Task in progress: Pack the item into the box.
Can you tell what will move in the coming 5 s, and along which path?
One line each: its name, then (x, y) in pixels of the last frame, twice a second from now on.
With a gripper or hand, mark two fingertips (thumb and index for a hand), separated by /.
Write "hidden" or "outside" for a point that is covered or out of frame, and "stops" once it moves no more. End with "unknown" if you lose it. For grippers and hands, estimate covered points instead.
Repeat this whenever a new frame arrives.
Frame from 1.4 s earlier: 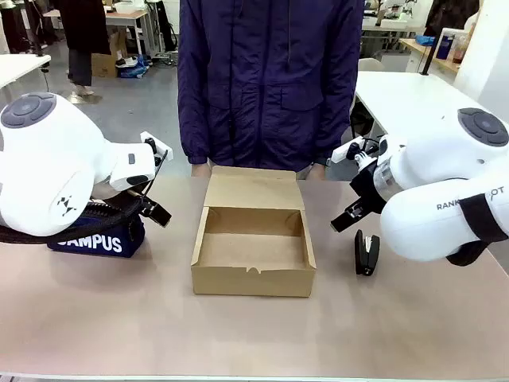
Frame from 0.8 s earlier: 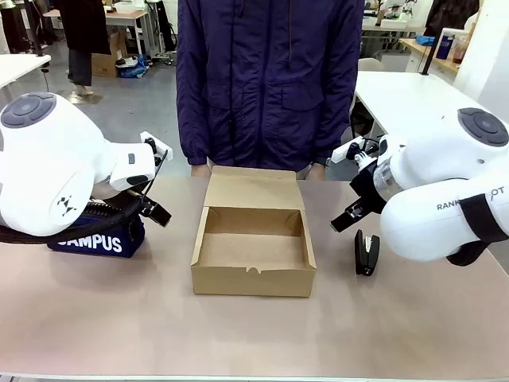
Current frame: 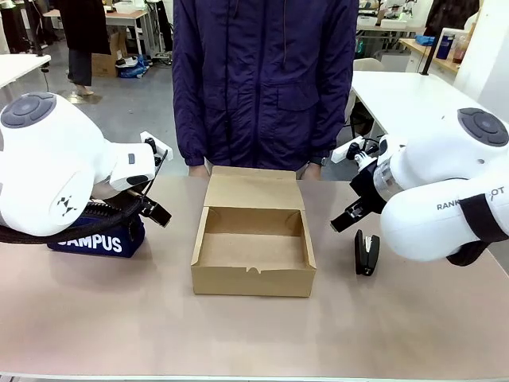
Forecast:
hand on the right: (300, 185)/(306, 197) (301, 185)/(307, 197) (302, 185)/(308, 197) (302, 185)/(309, 197) (302, 181)/(307, 192) (307, 168)/(312, 178) (338, 199)/(360, 224) (339, 198)/(361, 222) stops
robot's left gripper: (165, 225)/(137, 206) (148, 199)/(119, 181) (22, 150)/outside outside outside outside stops
robot's right gripper: (359, 208)/(333, 226) (388, 185)/(360, 202) (486, 179)/(465, 178) outside outside outside outside outside outside (440, 206)/(419, 183) (387, 246)/(355, 235)

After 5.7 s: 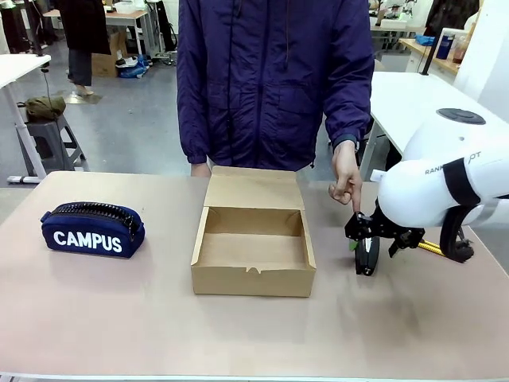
black stapler: (367, 253) (367, 253) (369, 253) (372, 254) (376, 253) (380, 251) (391, 241) (321, 216) (264, 233) (251, 248) (250, 251)
hand on the left: (212, 184)/(204, 195) (212, 184)/(205, 195) (213, 184)/(206, 195) (214, 184)/(206, 195) (216, 184)/(209, 195) (219, 183)/(212, 194) (230, 182)/(224, 193) (212, 186)/(205, 197) (201, 188)/(194, 199) (200, 189)/(193, 200) (206, 187)/(198, 198)
hand on the right: (336, 196)/(357, 220) (336, 197)/(356, 220) (336, 197)/(356, 220) (336, 197)/(356, 220) (336, 195)/(357, 219) (336, 192)/(358, 216) (310, 157)/(301, 161) (305, 182)/(311, 194) (293, 183)/(300, 195) (292, 184)/(298, 196) (298, 183)/(305, 195)
robot's right gripper: (389, 255)/(351, 247) (387, 254)/(350, 247) (375, 253)/(359, 251) (372, 252)/(369, 252) (382, 253)/(366, 250) (391, 256)/(375, 254) (393, 234)/(378, 236) (323, 203)/(316, 215) (254, 226)/(252, 238) (250, 240)/(249, 251) (252, 233)/(250, 256)

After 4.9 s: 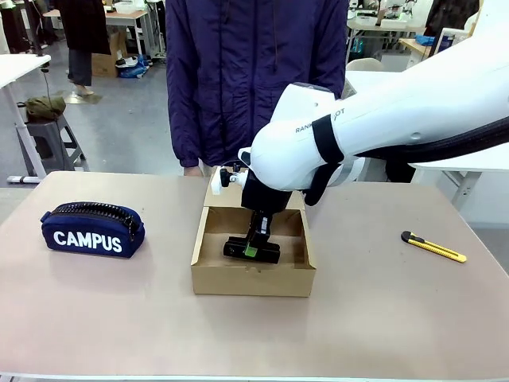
hand on the left: (204, 187)/(196, 198) (214, 185)/(207, 196) (220, 182)/(213, 193) (220, 181)/(212, 193) (207, 185)/(200, 197) (209, 185)/(202, 197) (210, 185)/(203, 197) (212, 184)/(205, 195) (217, 142)/(208, 154) (224, 73)/(211, 85) (230, 148)/(216, 165)
hand on the right: (296, 183)/(302, 195) (308, 183)/(314, 195) (317, 184)/(323, 196) (312, 185)/(317, 197) (296, 184)/(301, 196) (297, 184)/(303, 196) (299, 184)/(304, 196) (299, 183)/(305, 195) (304, 145)/(311, 158) (306, 82)/(319, 97) (276, 151)/(296, 171)
robot's right gripper: (251, 239)/(249, 255) (255, 234)/(253, 254) (255, 229)/(253, 255) (288, 198)/(274, 218) (404, 186)/(390, 173) (497, 213)/(500, 175) (495, 212)/(507, 171) stops

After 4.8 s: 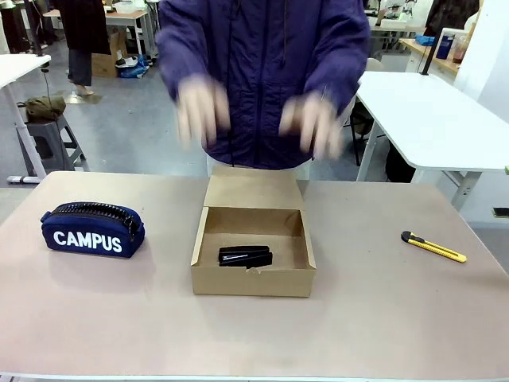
hand on the left: (226, 128)/(212, 144) (237, 179)/(222, 196) (240, 198)/(225, 216) (239, 165)/(232, 181) (220, 164)/(216, 177) (209, 177)/(202, 189) stops
hand on the right: (282, 132)/(305, 151) (265, 178)/(284, 200) (256, 195)/(273, 218) (261, 162)/(268, 182) (290, 163)/(295, 177) (306, 179)/(313, 191) stops
robot's left gripper: outside outside (1, 136)/(8, 170) (94, 119)/(96, 150) (163, 151)/(153, 170) (187, 179)/(173, 193) (190, 181)/(177, 196) (201, 172)/(191, 189) (212, 180)/(205, 198) (221, 181)/(217, 196) (222, 185)/(220, 195)
robot's right gripper: (494, 212)/(507, 172) (494, 212)/(507, 172) (484, 210)/(495, 170) (434, 189)/(435, 153) (368, 172)/(360, 142) (328, 186)/(314, 162) (323, 193)/(309, 169) (314, 202)/(301, 178) (298, 207)/(288, 180) (290, 206)/(284, 184) (288, 203)/(283, 188)

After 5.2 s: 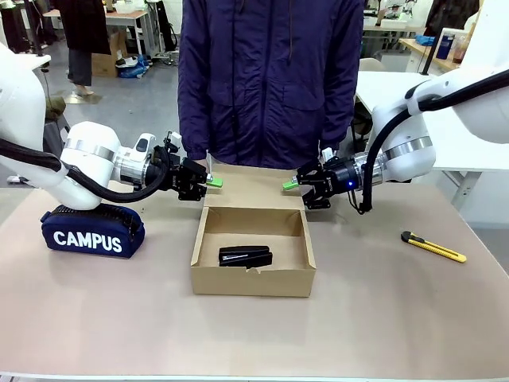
cardboard box with hinged lid: (254, 233) (254, 228) (254, 216) (254, 214) (254, 216) (254, 217) (254, 224) (254, 224) (254, 225) (254, 229) (254, 235)
robot's left gripper: (223, 185)/(220, 195) (223, 180)/(220, 188) (225, 171)/(223, 175) (223, 176)/(221, 175) (222, 176)/(220, 173) (222, 179)/(221, 176) (222, 182)/(221, 178) (222, 182)/(220, 178) (221, 180)/(220, 175) (219, 180)/(218, 169) (215, 188)/(215, 170)
robot's right gripper: (288, 203)/(283, 188) (289, 194)/(285, 180) (292, 186)/(290, 175) (292, 186)/(290, 179) (291, 191)/(289, 189) (292, 188)/(292, 189) (293, 185)/(292, 187) (293, 186)/(292, 188) (293, 184)/(293, 187) (297, 180)/(297, 189) (303, 178)/(305, 194)

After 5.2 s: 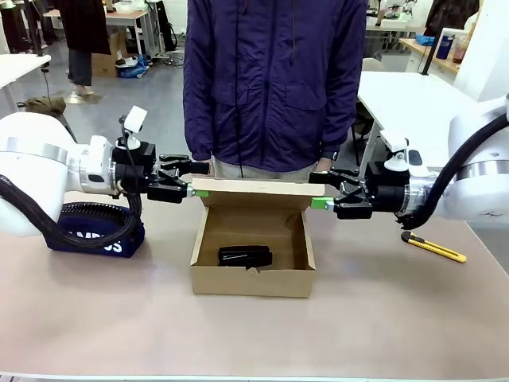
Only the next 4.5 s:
cardboard box with hinged lid: (254, 238) (254, 245) (254, 250) stops
hand on the left: (215, 178)/(208, 190) (215, 179)/(208, 191) (214, 180)/(207, 192) (210, 182)/(203, 193) (203, 183)/(196, 195) (197, 185)/(190, 196) stops
hand on the right: (313, 178)/(319, 191) (313, 179)/(319, 191) (312, 179)/(318, 192) (308, 179)/(315, 192) (303, 179)/(310, 192) (298, 179)/(305, 192) stops
robot's left gripper: (211, 190)/(211, 169) (185, 203)/(189, 178) (165, 179)/(166, 153) (205, 187)/(204, 158) (219, 217)/(221, 189) (220, 239)/(224, 211) (220, 245)/(223, 218) (212, 212)/(215, 185) (152, 192)/(151, 179) (27, 189)/(37, 198)
robot's right gripper: (307, 179)/(310, 199) (334, 183)/(338, 204) (349, 165)/(350, 183) (310, 171)/(308, 189) (285, 197)/(284, 216) (281, 218)/(282, 240) (282, 219)/(283, 241) (308, 201)/(310, 219) (374, 200)/(382, 207) (467, 236)/(473, 232)

